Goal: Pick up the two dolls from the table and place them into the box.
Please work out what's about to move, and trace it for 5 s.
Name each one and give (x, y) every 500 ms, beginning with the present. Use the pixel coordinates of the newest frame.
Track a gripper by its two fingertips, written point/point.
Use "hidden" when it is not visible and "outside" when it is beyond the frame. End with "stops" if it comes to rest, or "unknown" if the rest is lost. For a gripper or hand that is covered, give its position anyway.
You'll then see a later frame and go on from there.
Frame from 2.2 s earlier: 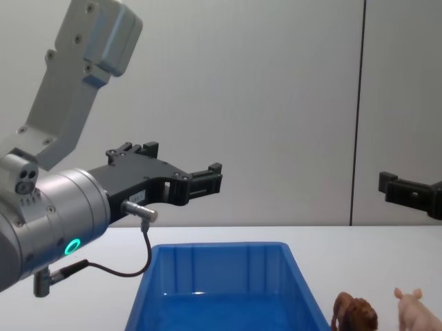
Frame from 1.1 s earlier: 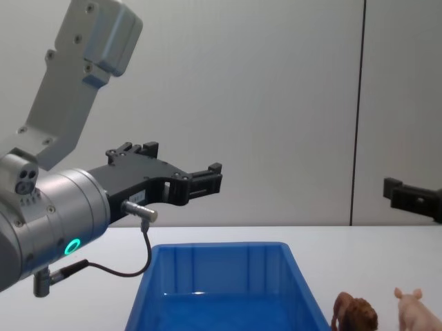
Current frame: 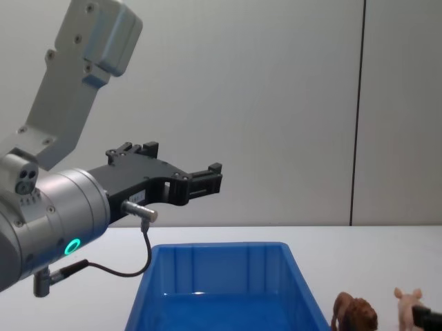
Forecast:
pink toy pig: (420, 319) (420, 319) (419, 317) (408, 305) (370, 260) (331, 215) (291, 207) (250, 253) (209, 299) (184, 327) (184, 327)
right gripper: (417, 317)/(441, 297) (405, 330)/(441, 316) (403, 330)/(438, 321) (398, 322)/(423, 313) (360, 278)/(385, 269) (323, 233)/(347, 226) (301, 214)/(330, 205) (305, 232)/(345, 220) (309, 250)/(359, 235) (320, 275)/(377, 257) (334, 306)/(391, 285)

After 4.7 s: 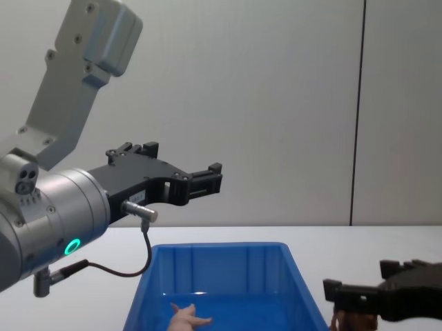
brown toy lion: (354, 317) (354, 317) (354, 317) (357, 283) (339, 225) (312, 222) (288, 266) (264, 310) (255, 328) stops
left gripper: (152, 152)/(216, 174) (152, 152)/(216, 174) (152, 152)/(216, 174) (152, 152)/(216, 174) (152, 152)/(216, 174) (152, 152)/(216, 174) (152, 152)/(216, 174) (152, 152)/(216, 174) (133, 159)/(199, 182) (102, 171)/(170, 195) (48, 222)/(121, 244)
right gripper: (329, 290)/(386, 270) (338, 317)/(394, 294) (343, 328)/(378, 312) (347, 292)/(379, 279) (330, 233)/(362, 222) (319, 211)/(356, 200) (323, 225)/(367, 213) (326, 239)/(378, 226) (341, 250)/(396, 235) (364, 258)/(419, 241) (372, 261)/(426, 244)

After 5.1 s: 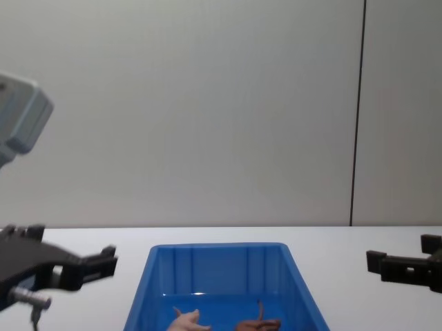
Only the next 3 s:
blue ball: hidden hidden hidden hidden hidden (68, 312) (92, 251)
left gripper: (37, 234)/(110, 256) (12, 285)/(87, 304) (10, 317)/(84, 330) (21, 330)/(77, 330) outside (52, 309)/(91, 316) (77, 248)/(114, 258)

